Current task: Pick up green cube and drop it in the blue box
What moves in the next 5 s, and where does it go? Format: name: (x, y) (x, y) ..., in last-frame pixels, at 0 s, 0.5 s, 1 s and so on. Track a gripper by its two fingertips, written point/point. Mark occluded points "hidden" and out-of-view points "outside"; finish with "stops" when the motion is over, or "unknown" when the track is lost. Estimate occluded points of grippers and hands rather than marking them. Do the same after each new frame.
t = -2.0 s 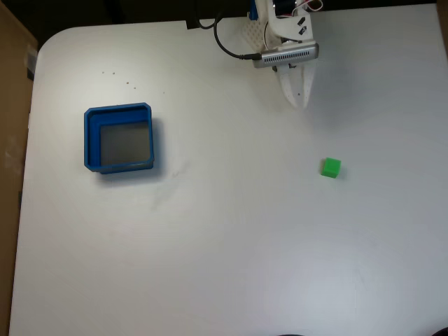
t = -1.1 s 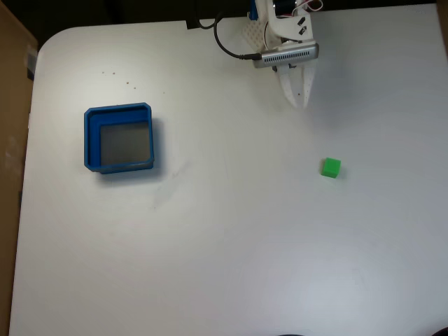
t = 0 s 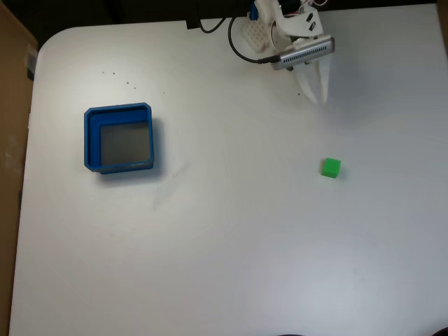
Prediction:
gripper: (323, 102)/(321, 103) (322, 104)/(320, 105) (326, 104)/(324, 104) (335, 110)/(333, 111) (341, 120)/(338, 121) (344, 128)/(340, 129) (344, 128)/(340, 129) (347, 134)/(343, 136) (355, 154)/(350, 156) (347, 151)/(342, 152) (343, 155)/(339, 155)

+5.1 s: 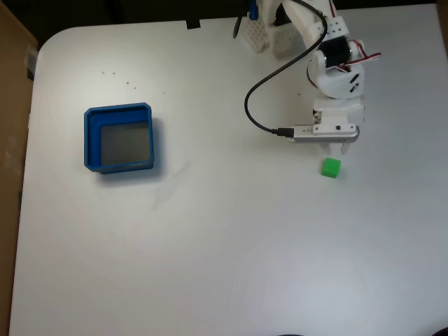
gripper: (343, 155)/(336, 156) (338, 159)/(323, 161) (348, 155)/(333, 158) (348, 159)/(331, 161) (349, 166)/(330, 168) (348, 168)/(329, 169) (348, 171)/(329, 172) (345, 171)/(326, 172) (345, 171)/(326, 172) (343, 172)/(330, 172) (343, 172)/(334, 172)

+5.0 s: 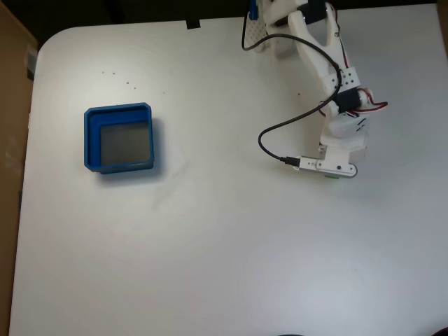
green cube: (333, 169) (285, 156) (237, 144) (185, 117) (150, 95) (145, 95) (131, 101) (115, 118) (115, 131) (118, 133) (121, 139)
gripper: (343, 172)/(334, 172) (304, 158)/(295, 156) (254, 152)/(245, 150) (184, 126)/(177, 122) (157, 104)/(151, 99) (157, 104)/(151, 99) (134, 104)/(127, 98) (116, 128)/(110, 122) (123, 141)/(117, 135) stops

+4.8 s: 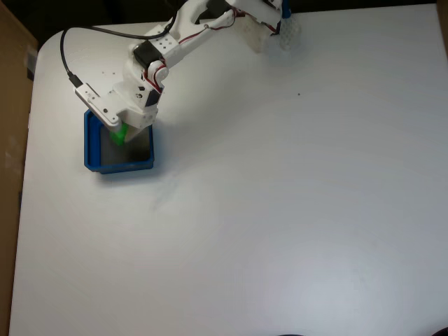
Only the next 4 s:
green cube: (120, 134) (123, 146) (125, 153) stops
gripper: (124, 141)/(118, 136) (124, 141)/(117, 135) (124, 142)/(113, 132) (115, 113)/(103, 101) (143, 69)/(139, 66) (184, 61)/(182, 60) (194, 69)/(193, 68) (196, 82)/(194, 81) (263, 106)/(261, 106)

